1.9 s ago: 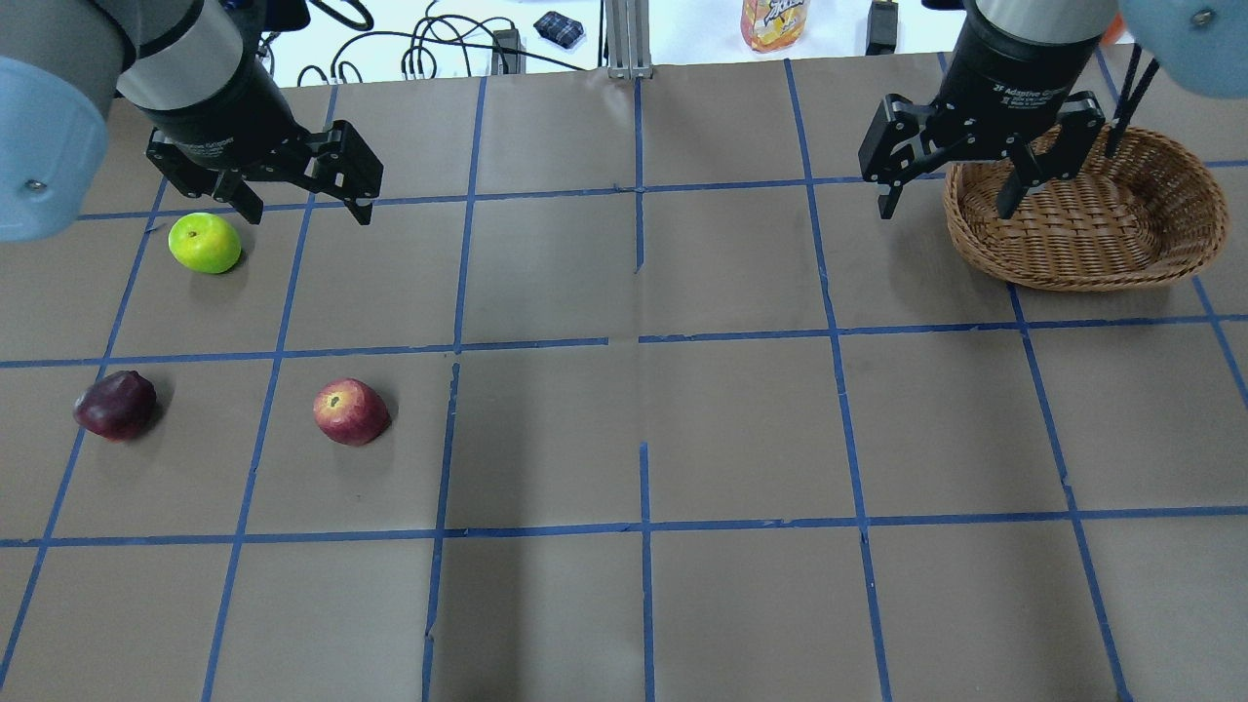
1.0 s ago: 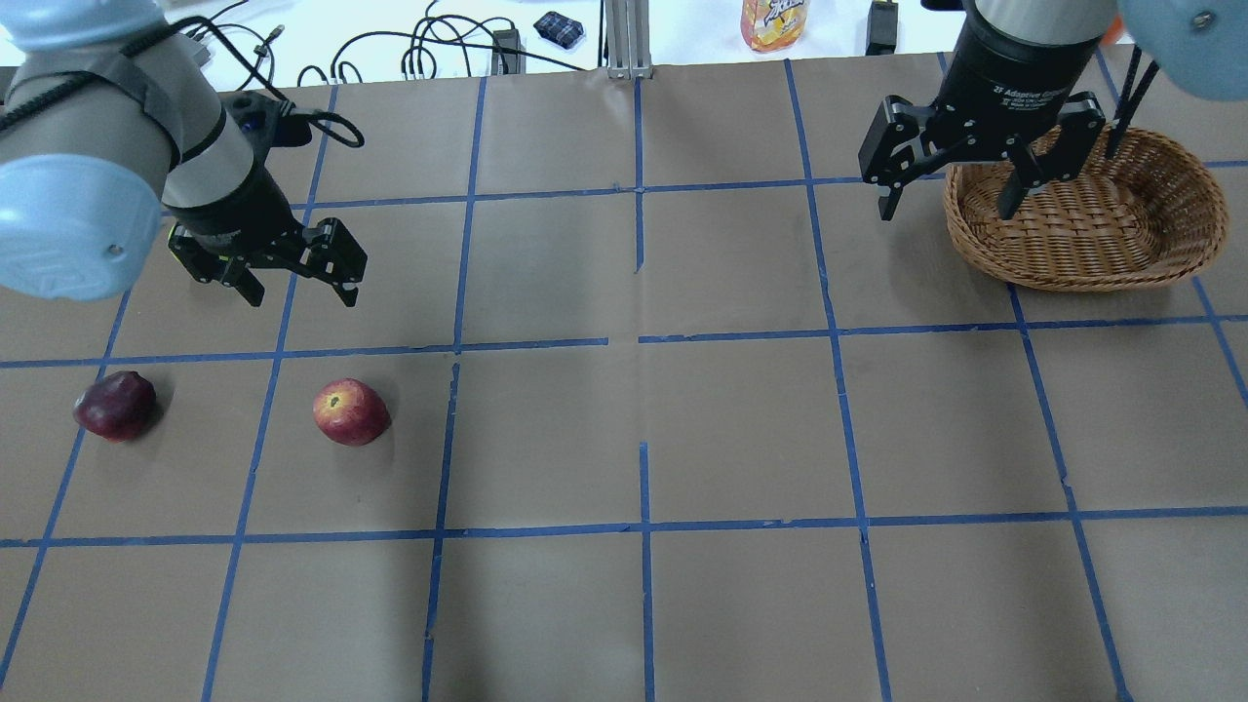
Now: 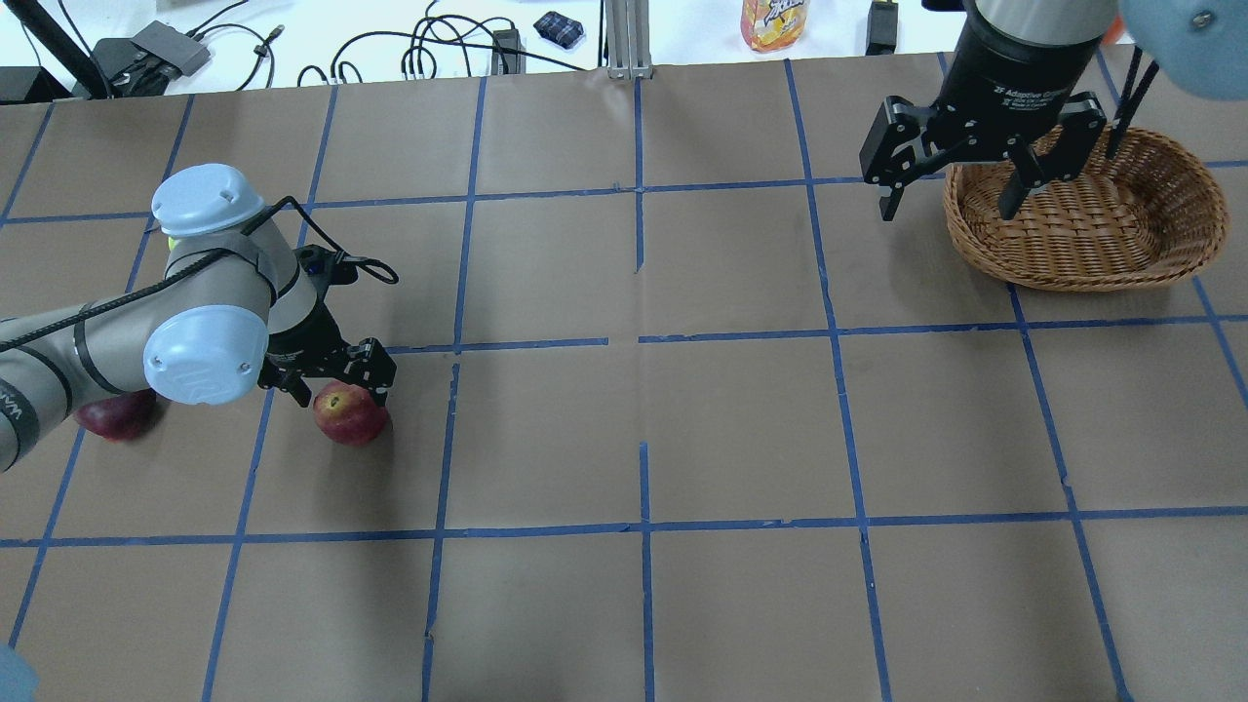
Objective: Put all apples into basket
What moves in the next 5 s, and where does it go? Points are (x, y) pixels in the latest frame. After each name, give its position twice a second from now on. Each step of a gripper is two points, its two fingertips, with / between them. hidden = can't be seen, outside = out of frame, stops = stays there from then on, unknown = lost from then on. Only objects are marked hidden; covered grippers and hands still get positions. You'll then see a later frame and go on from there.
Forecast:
red apple: (349, 411) (351, 406) (358, 397) (446, 335) (581, 300) (623, 321) stops
robot's left gripper: (312, 400)/(382, 399) (318, 411)/(386, 411) (331, 394)/(386, 390) (412, 331)/(468, 316) (556, 305)/(606, 281) (595, 328)/(646, 302) (554, 303)/(619, 274) (365, 265)/(439, 255) (173, 312)/(246, 325) (89, 360)/(142, 389) (102, 360)/(138, 403)
robot's right gripper: (888, 214)/(997, 213) (887, 214)/(996, 213) (887, 214)/(995, 213) (888, 211)/(996, 210) (918, 201)/(1026, 204) (924, 196)/(1032, 201) (912, 208)/(1015, 213) (812, 212)/(903, 223) (678, 236)/(756, 253) (611, 281)/(680, 300) (592, 295)/(657, 315)

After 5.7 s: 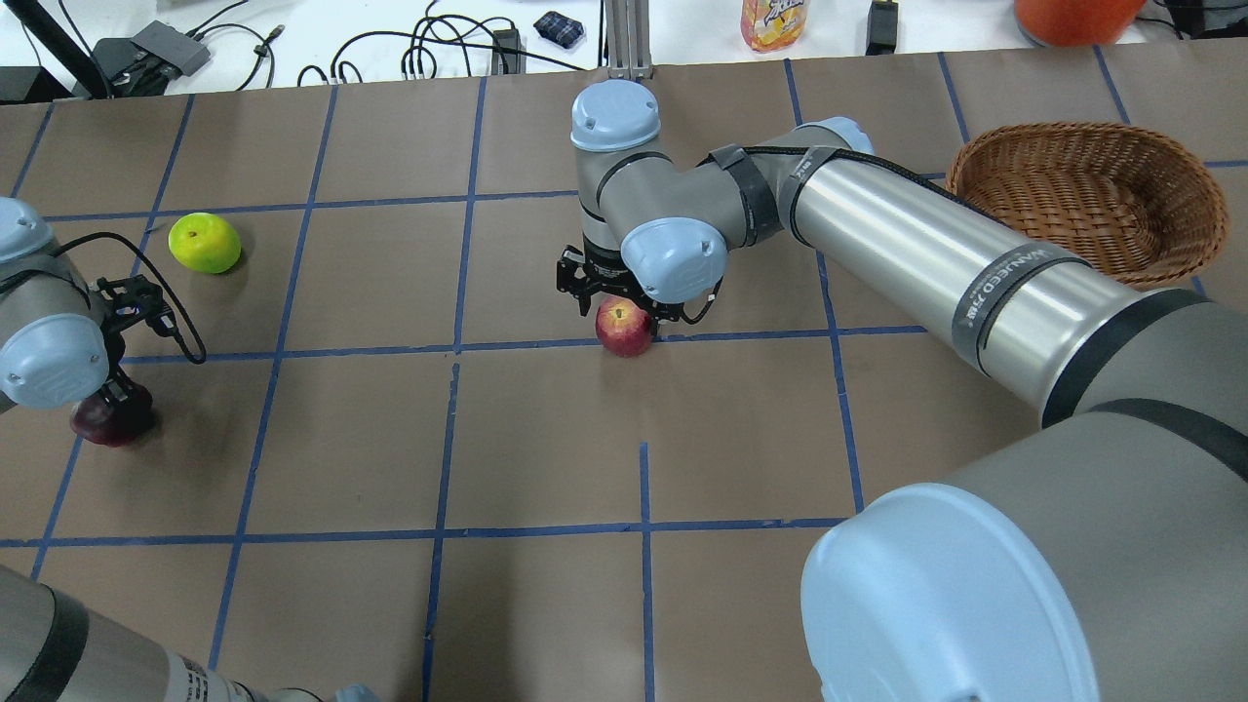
red apple: (624, 324) (632, 317) (726, 272) (922, 221) (1112, 209) (1176, 208) (1174, 206) (1162, 211) (1147, 218) stops
dark purple apple: (111, 411) (109, 404) (175, 372) (312, 339) (487, 311) (589, 318) (622, 331) (631, 330) stops
robot's left gripper: (113, 386)/(146, 427) (105, 385)/(139, 419) (158, 353)/(200, 383) (292, 327)/(345, 341) (467, 297)/(524, 302) (573, 310)/(628, 313) (599, 323)/(655, 324) (597, 320)/(664, 320) (550, 277)/(620, 273) (393, 229)/(464, 225) (230, 186)/(297, 195)
robot's right gripper: (590, 313)/(654, 330) (602, 315)/(653, 328) (682, 265)/(740, 279) (890, 214)/(960, 221) (1098, 209)/(1169, 206) (1156, 212)/(1223, 203) (1148, 205)/(1212, 196) (1139, 210)/(1203, 202) (1132, 201)/(1214, 191) (994, 181)/(1078, 188) (796, 200)/(879, 203)

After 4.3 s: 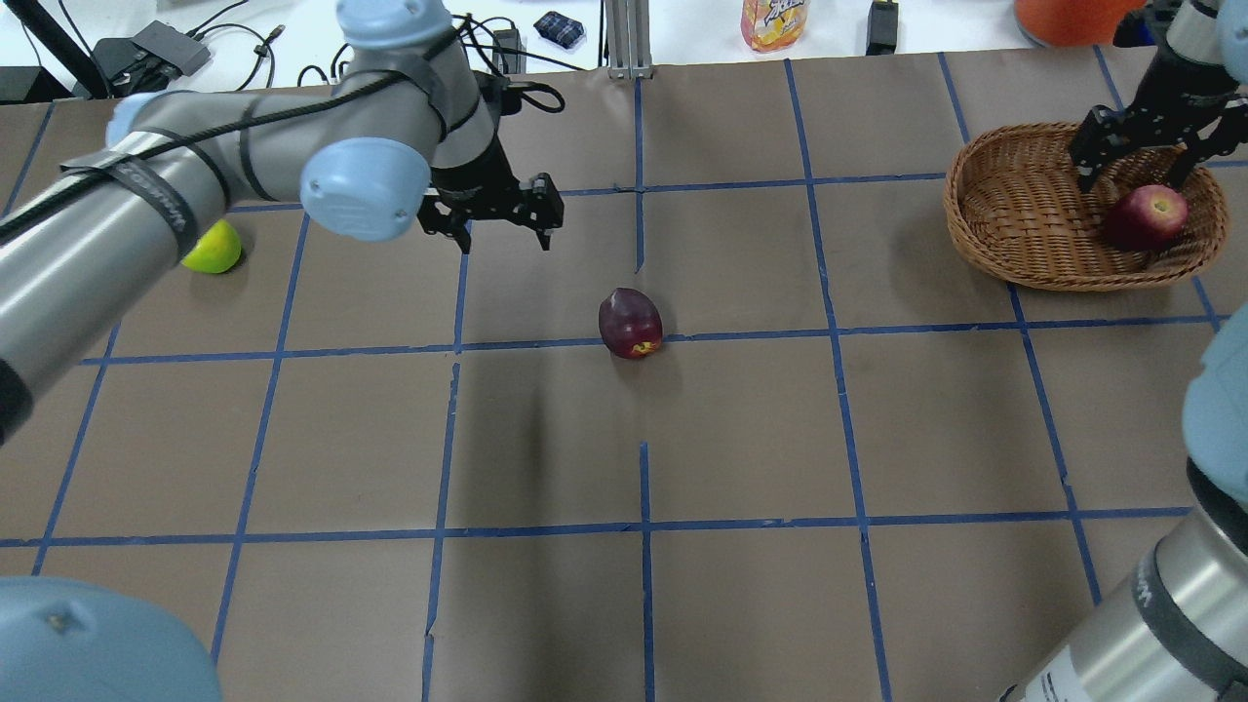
dark purple apple: (632, 324) (632, 324) (632, 324) (632, 324) (632, 324) (633, 324) (667, 302) (733, 256) (894, 230) (1077, 207) (1098, 206)
green apple: (205, 242) (205, 242) (205, 242) (204, 242) (201, 242) (193, 243) (187, 244) (185, 244) (182, 241) (178, 238) (189, 231)
robot's left gripper: (471, 248)/(543, 244) (297, 208)/(366, 207) (175, 185)/(240, 198) (173, 220)/(234, 230) (168, 230)/(227, 240) (165, 235)/(224, 245) (156, 239)/(215, 250) (154, 235)/(210, 246) (157, 234)/(209, 244) (141, 223)/(200, 234) (131, 232)/(190, 241)
robot's right gripper: (1082, 187)/(1166, 183) (879, 186)/(962, 194) (716, 218)/(797, 219) (621, 267)/(696, 268) (598, 302)/(669, 301) (601, 322)/(669, 321) (603, 325)/(662, 325) (672, 269)/(736, 275) (900, 199)/(973, 214) (1041, 204)/(1117, 210) (1071, 218)/(1143, 221)

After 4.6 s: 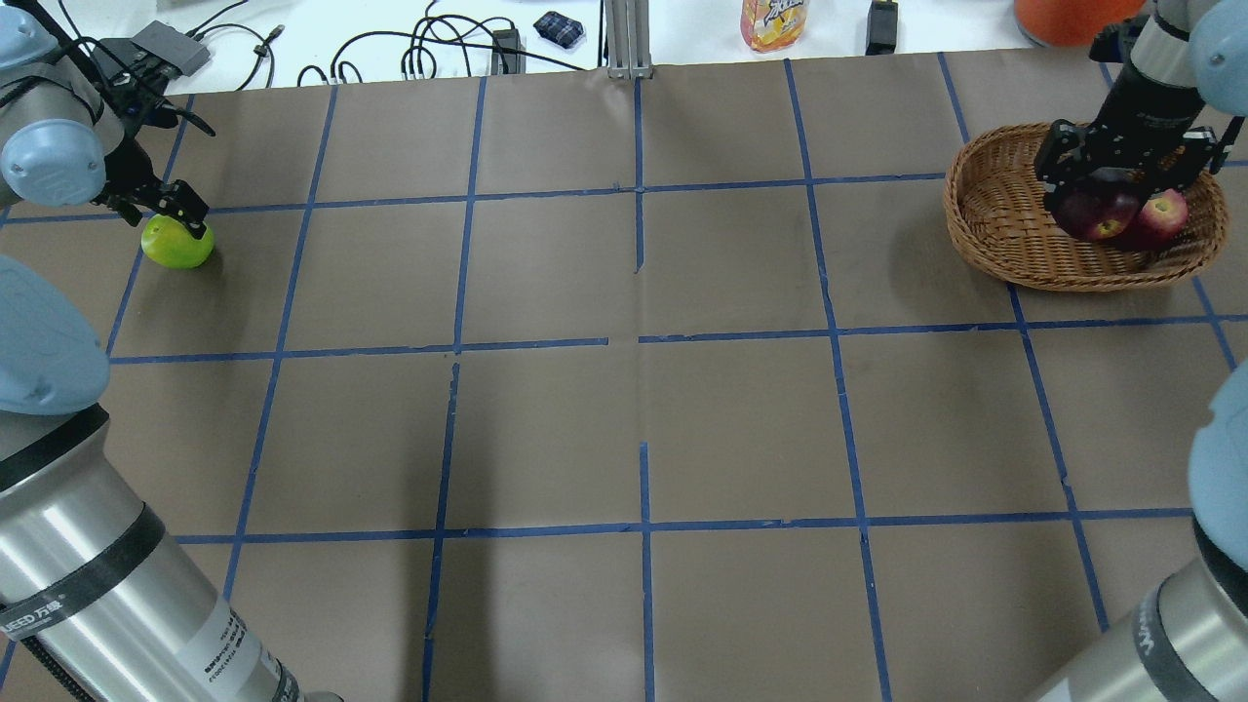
green apple: (177, 238) (191, 230) (204, 222) (241, 211) (356, 205) (492, 223) (602, 276) (628, 318) stops
robot's left gripper: (139, 222)/(198, 234) (133, 234)/(191, 242) (142, 232)/(195, 239) (213, 206)/(269, 210) (324, 207)/(384, 199) (464, 226)/(525, 210) (574, 284)/(633, 265) (599, 322)/(662, 303) (578, 287)/(651, 272) (436, 246)/(522, 235) (282, 247)/(376, 244)
robot's right gripper: (1050, 206)/(1125, 212) (1071, 218)/(1142, 221) (1067, 211)/(1136, 213) (1065, 204)/(1133, 207) (1066, 196)/(1144, 199) (1086, 186)/(1172, 189) (1068, 181)/(1154, 189) (992, 179)/(1079, 187) (924, 183)/(1010, 190) (794, 197)/(875, 211) (663, 243)/(737, 258)

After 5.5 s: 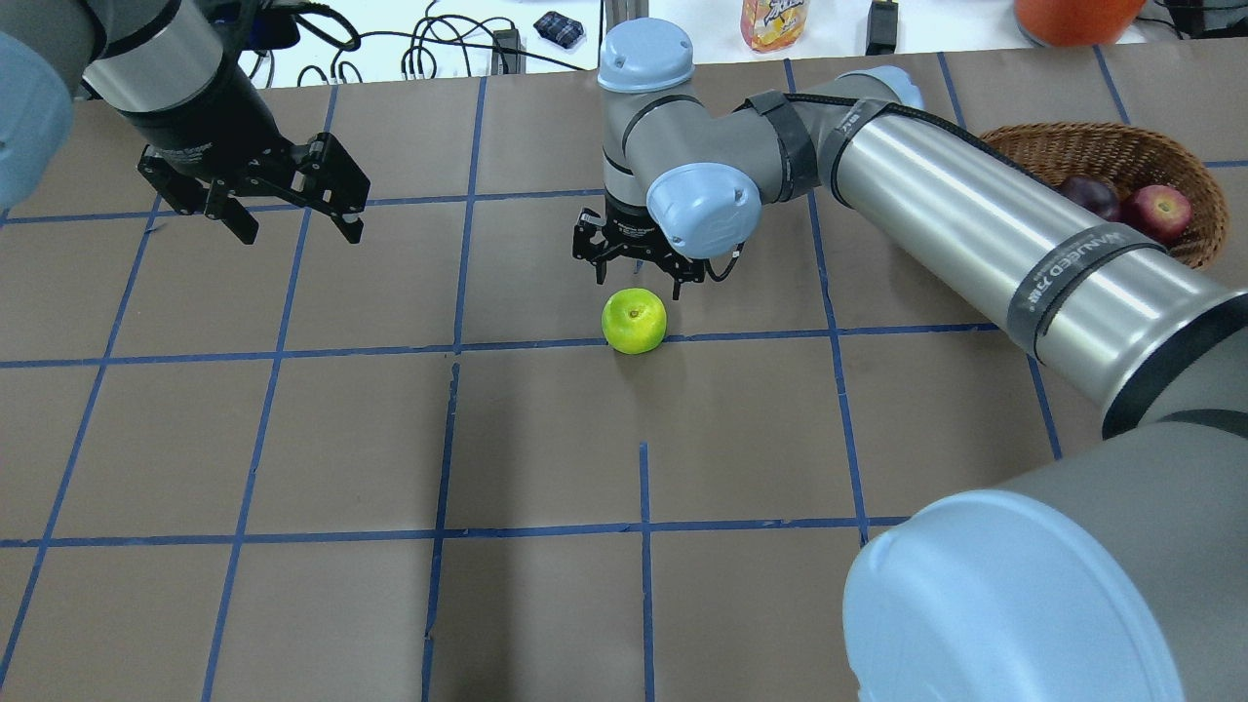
green apple: (634, 320) (634, 320) (626, 320) (639, 284) (755, 245) (915, 210) (1043, 183) (1042, 193) (1050, 202) (1057, 238) (1057, 244)
robot's right gripper: (607, 280)/(675, 295) (607, 302)/(674, 314) (597, 316)/(662, 328) (602, 293)/(661, 304) (723, 204)/(791, 212) (946, 166)/(1023, 164) (1003, 183)/(1076, 180) (1003, 192)/(1073, 190) (1008, 203)/(1077, 201) (1023, 201)/(1101, 201) (1003, 177)/(1084, 176)

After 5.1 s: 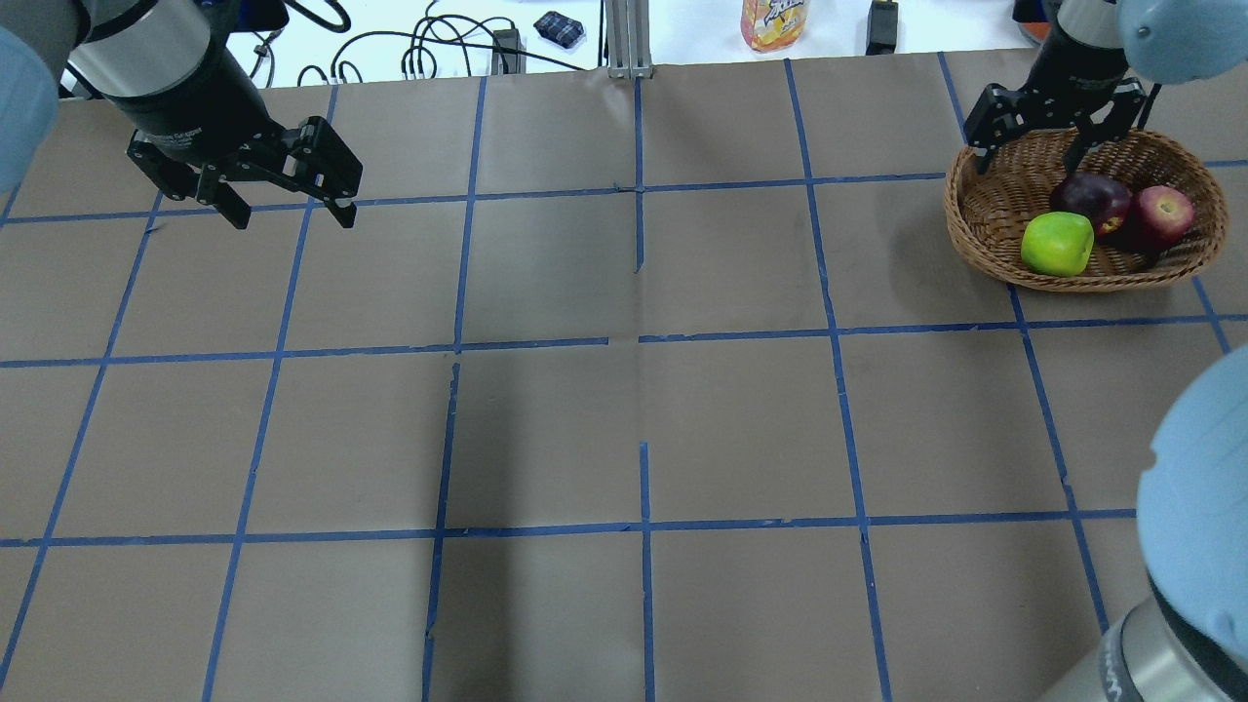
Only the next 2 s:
robot's left gripper: (252, 222)/(349, 220) (251, 222)/(348, 221) (248, 221)/(346, 220) (252, 222)/(349, 219) (295, 228)/(393, 220)
robot's right gripper: (983, 169)/(1065, 167) (882, 160)/(971, 159) (862, 191)/(965, 192) (870, 207)/(977, 207) (876, 252)/(985, 250)

